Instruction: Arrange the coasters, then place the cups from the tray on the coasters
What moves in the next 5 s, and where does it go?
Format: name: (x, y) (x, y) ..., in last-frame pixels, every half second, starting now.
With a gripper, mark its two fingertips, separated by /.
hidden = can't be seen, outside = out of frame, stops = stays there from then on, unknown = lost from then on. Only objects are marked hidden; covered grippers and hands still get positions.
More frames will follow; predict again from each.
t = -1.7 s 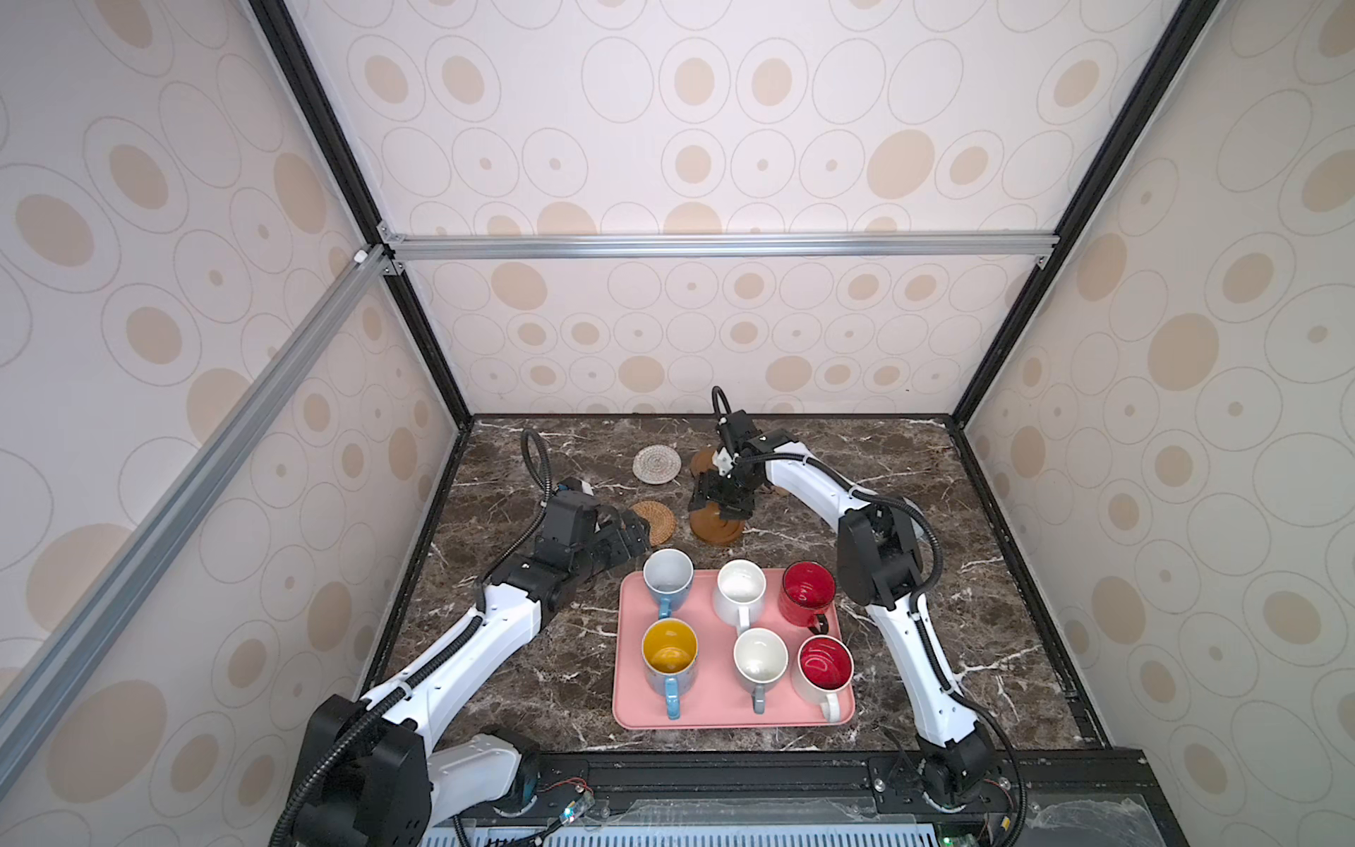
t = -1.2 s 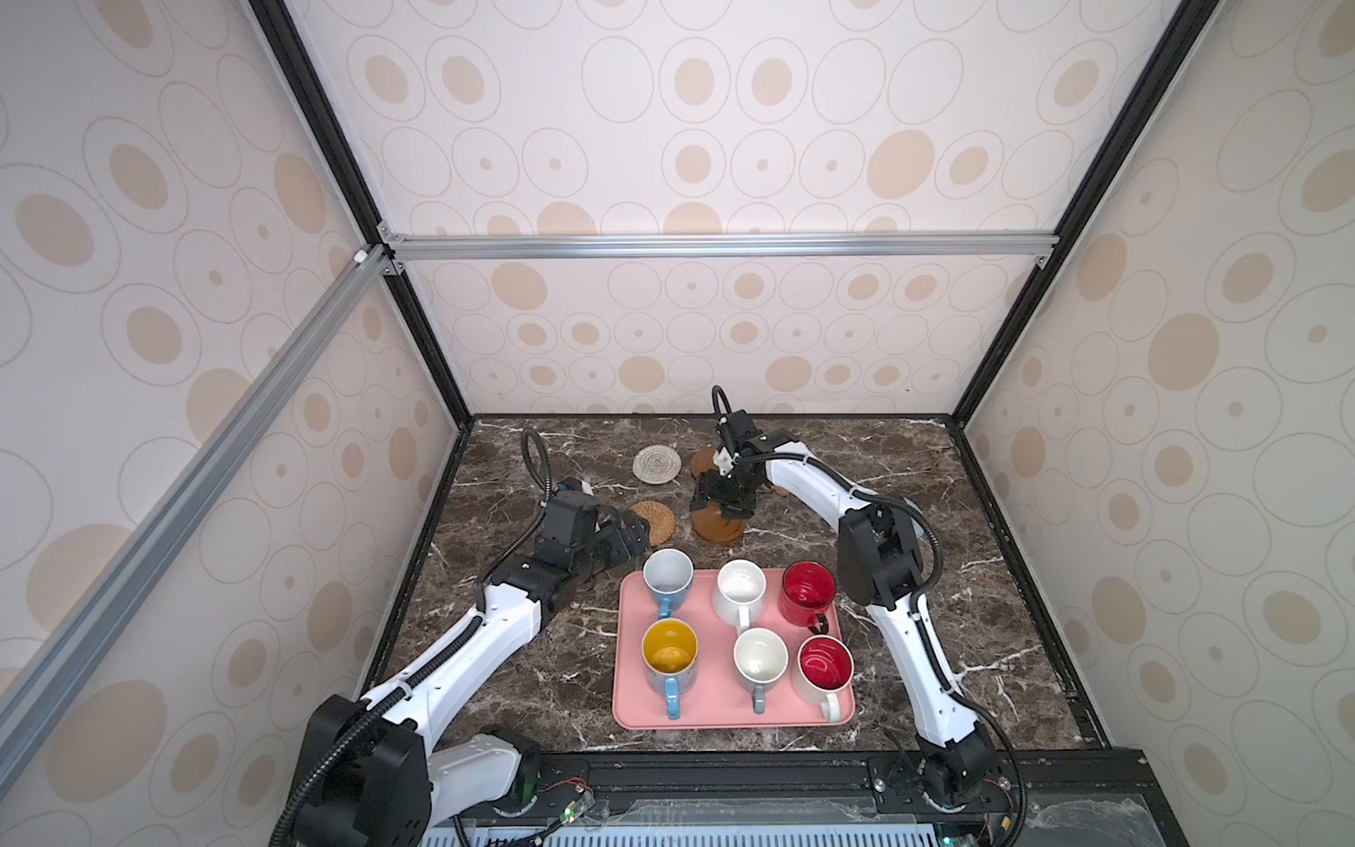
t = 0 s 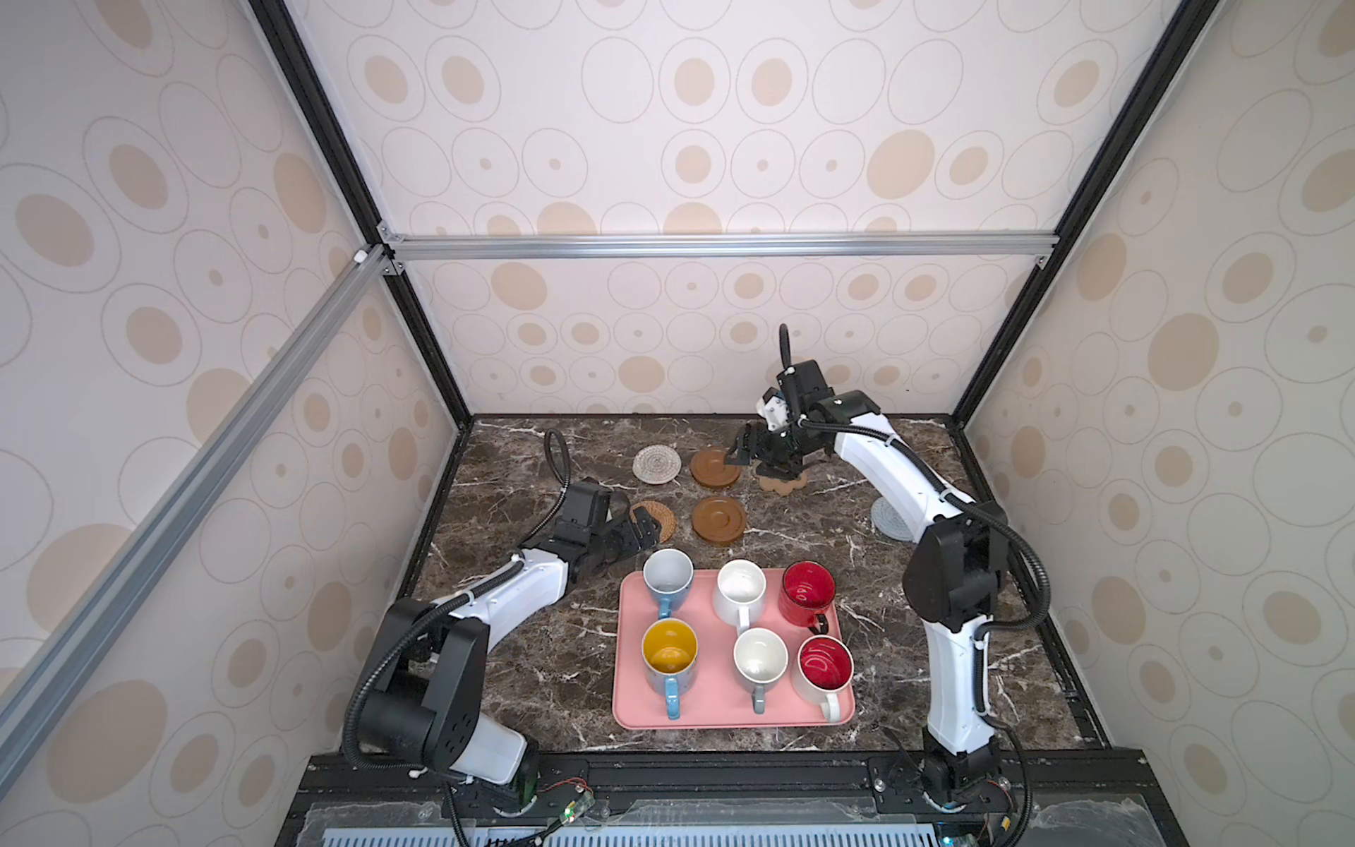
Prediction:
robot's left gripper: (617, 547)/(659, 525) (617, 545)/(655, 522) (627, 539)/(664, 517) (633, 538)/(669, 517) (637, 536)/(673, 516) (625, 519)/(664, 499) (607, 530)/(648, 509) (598, 539)/(639, 517) stops
robot's right gripper: (724, 461)/(755, 473) (767, 491)/(799, 507) (788, 493)/(819, 510) (788, 495)/(819, 513) (791, 496)/(822, 515) (818, 494)/(851, 513) (855, 497)/(888, 516) stops

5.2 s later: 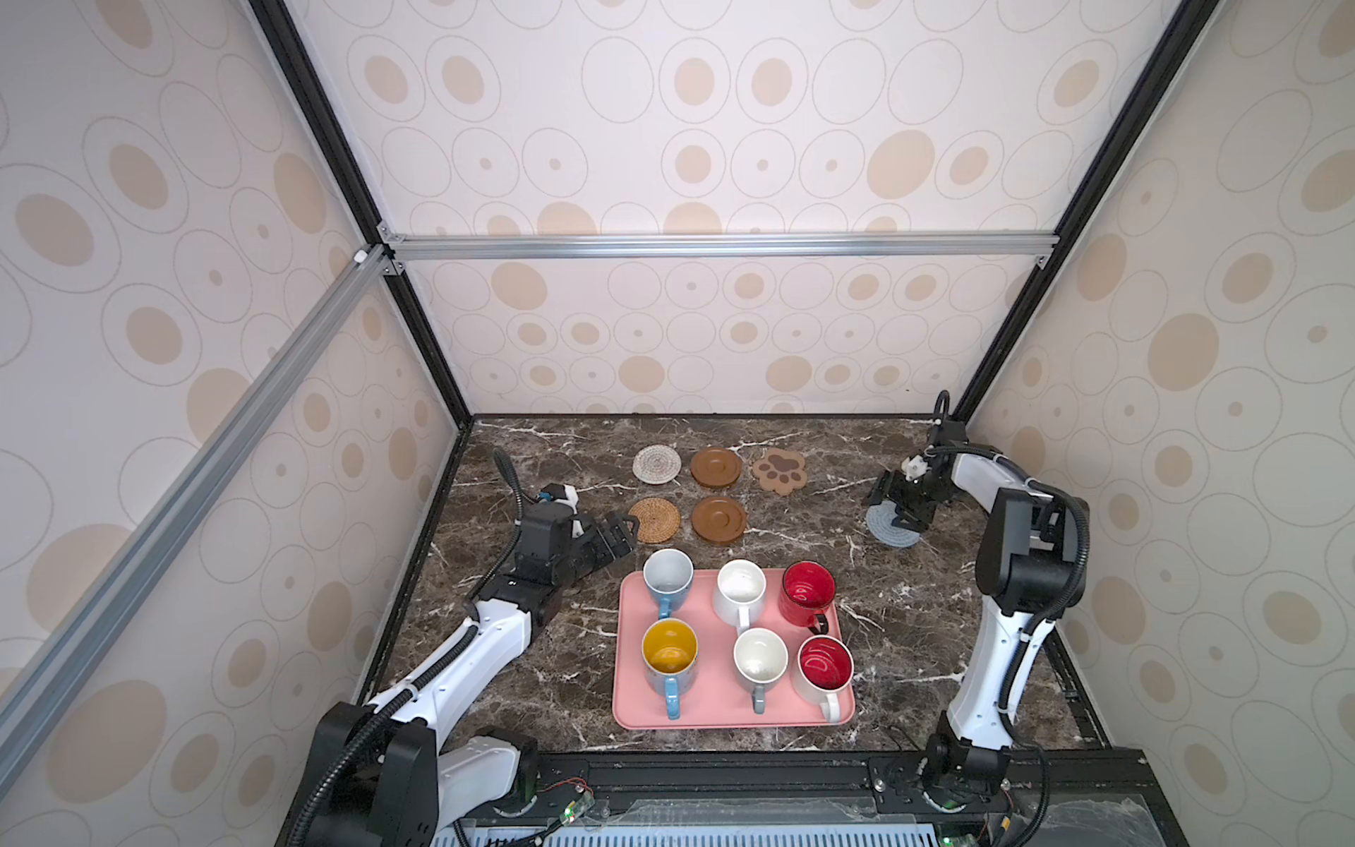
blue-gray coaster: (893, 525) (882, 529) (867, 532) (842, 533) (821, 531) (805, 526) (794, 525) stops
robot's right gripper: (861, 504)/(890, 526) (855, 510)/(884, 531) (835, 513)/(864, 533) (809, 516)/(839, 534) (789, 514)/(819, 532) (772, 508)/(800, 526) (760, 506)/(788, 525) (758, 507)/(787, 526) (758, 497)/(786, 515) (753, 477)/(781, 496) (754, 480)/(782, 498)

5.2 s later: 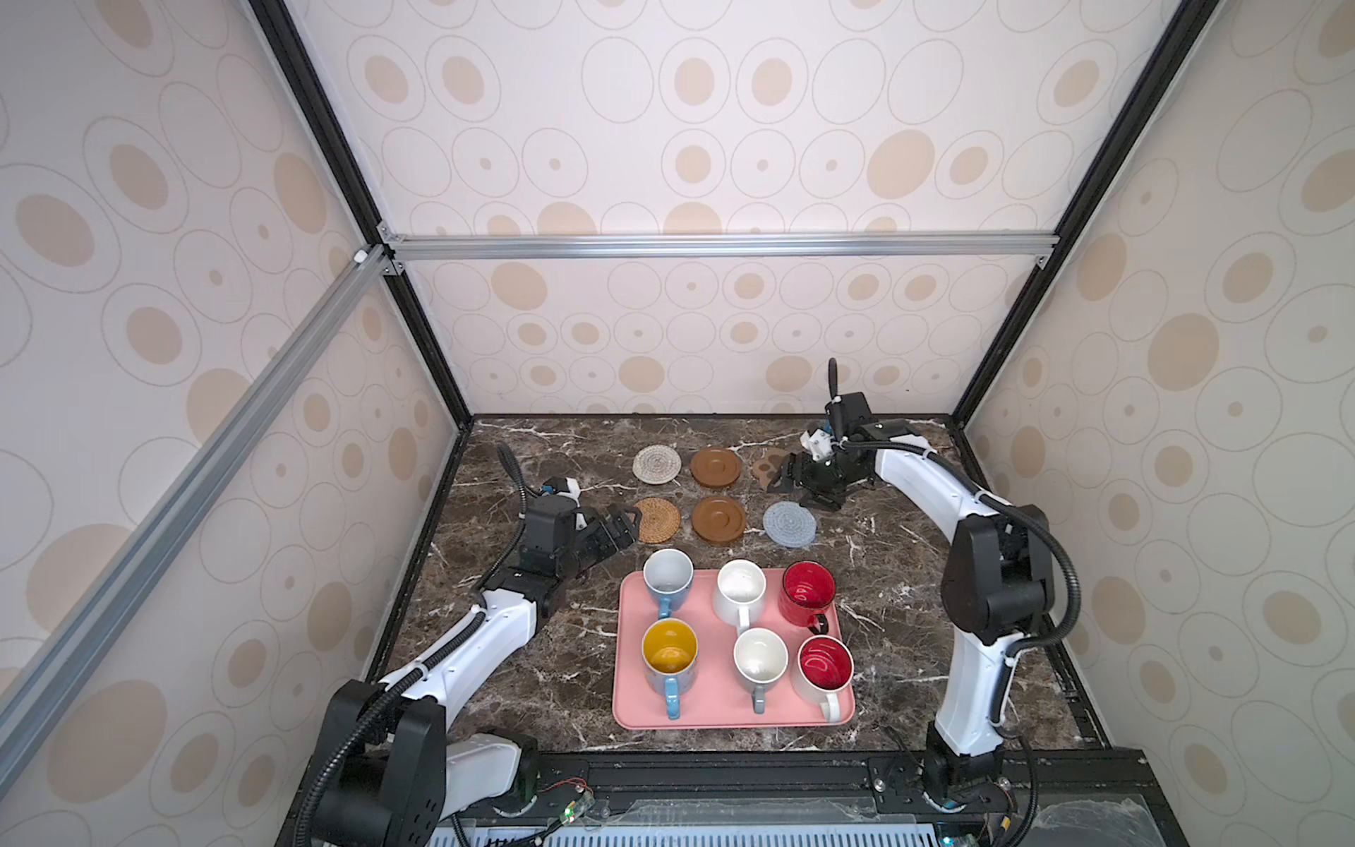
robot's left gripper: (601, 536)/(640, 513) (598, 519)/(637, 497) (598, 521)/(635, 499) (600, 539)/(640, 517) (610, 513)/(655, 494) (607, 489)/(655, 470) (610, 467)/(660, 450) (637, 507)/(688, 496) stops
robot's right gripper: (767, 490)/(798, 505) (813, 518)/(852, 527) (832, 562)/(874, 568) (829, 603)/(871, 607) (813, 617)/(855, 615) (809, 626)/(850, 622) (810, 623)/(842, 619) (815, 620)/(840, 615) (813, 622)/(830, 618) (816, 614)/(824, 611) (816, 611)/(824, 609)

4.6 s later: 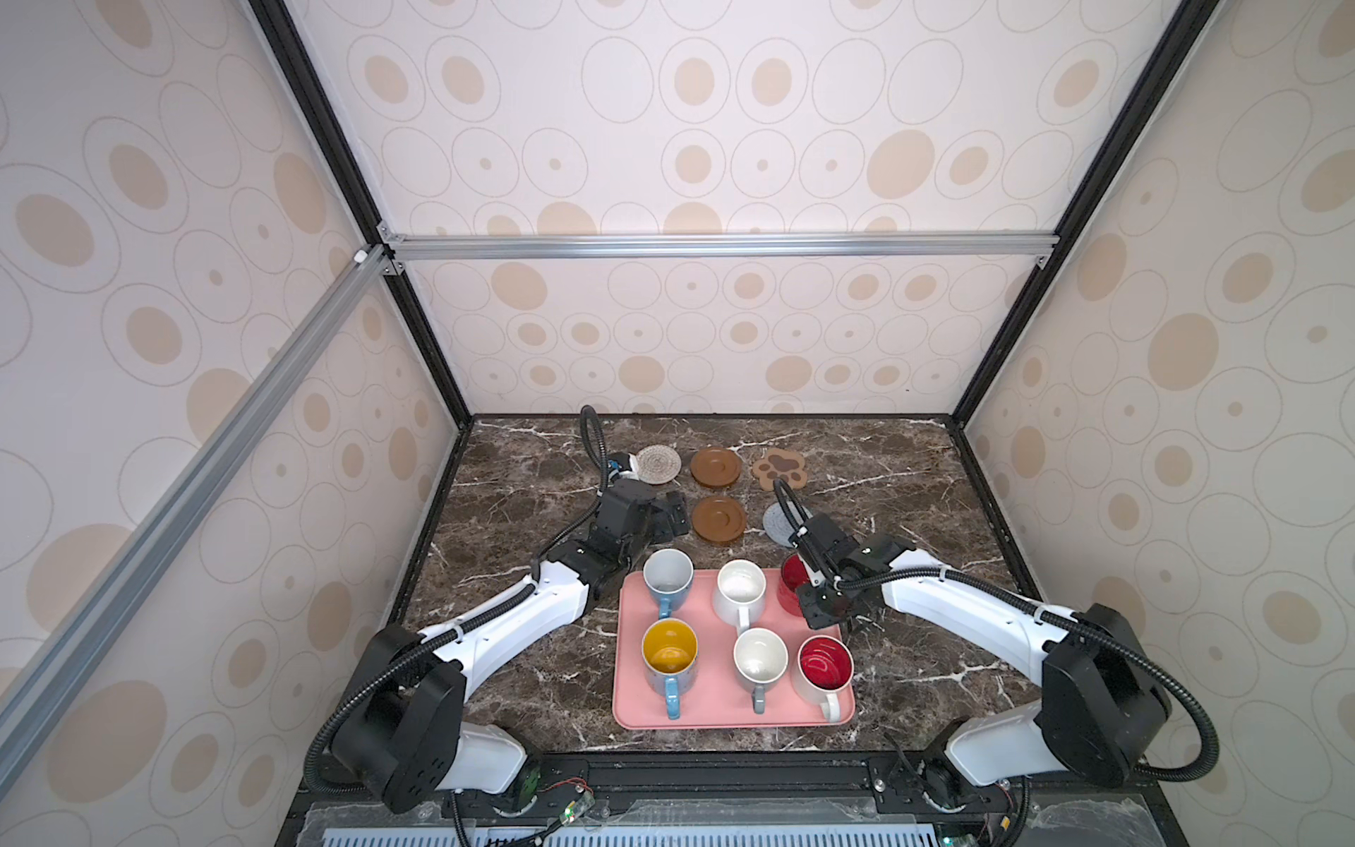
red mug: (805, 587) (801, 574) (795, 544) (789, 501) (784, 467) (775, 450) stops
robot's left gripper: (633, 509)/(684, 498) (634, 509)/(685, 498) (632, 508)/(683, 498) (623, 513)/(676, 504) (620, 530)/(672, 521) stops
robot's right gripper: (816, 613)/(824, 611) (815, 607)/(824, 605) (810, 576)/(819, 573) (797, 520)/(806, 518) (796, 484)/(803, 482) (784, 466)/(791, 464) (794, 465)/(800, 463) (800, 465)/(807, 463) (798, 466)/(804, 463) (794, 470)/(800, 468) (790, 474)/(800, 470)

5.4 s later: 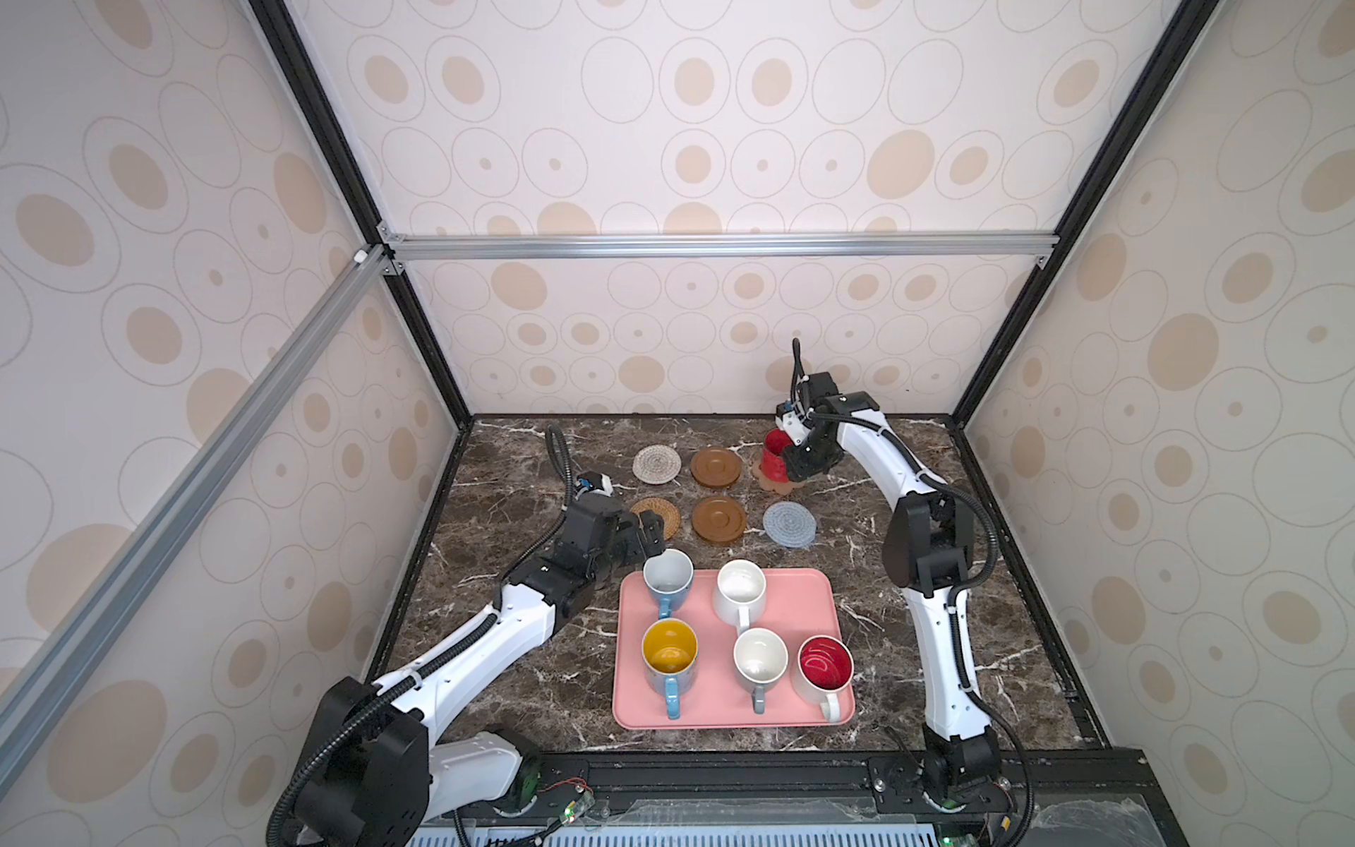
robot's right gripper: (786, 477)/(806, 469) (802, 467)/(828, 457) (818, 479)/(849, 474) (792, 534)/(824, 529) (766, 561)/(798, 553) (753, 583)/(785, 574) (742, 610)/(774, 598) (739, 619)/(772, 607) (744, 613)/(777, 601) (759, 614)/(788, 603) (755, 615)/(775, 606)

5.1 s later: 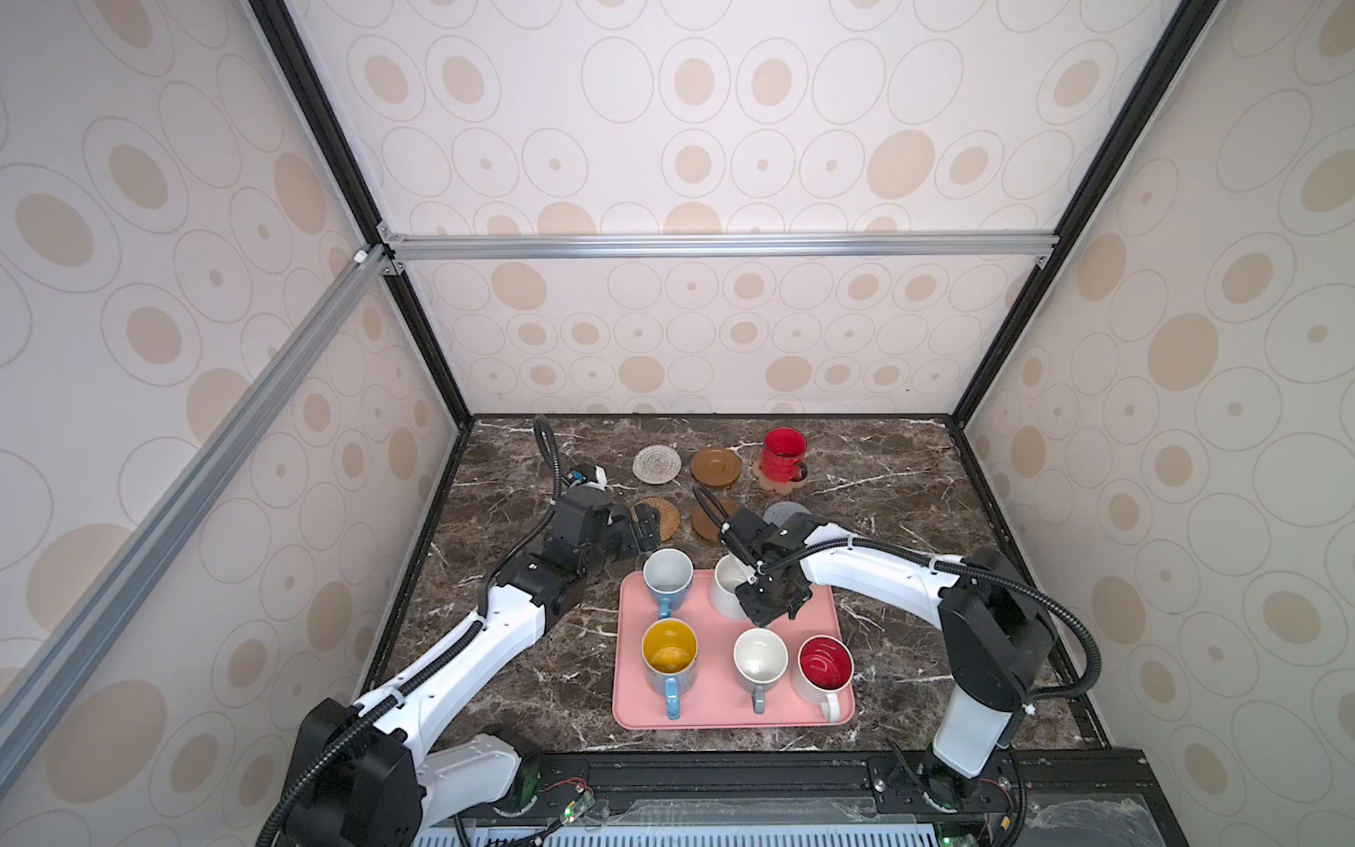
white mug: (739, 587) (737, 585) (736, 580) (737, 555) (750, 534) (748, 508) (739, 495) (734, 482) (728, 469) (722, 462) (720, 459)
robot's right gripper: (756, 616)/(773, 607) (755, 611)/(764, 606) (753, 607)/(761, 603) (751, 581)/(759, 576) (769, 563)/(777, 558) (764, 533)/(772, 528) (754, 519)/(762, 515) (746, 505)/(753, 501) (739, 492)/(746, 488) (733, 485)/(741, 481) (730, 480)/(737, 476)

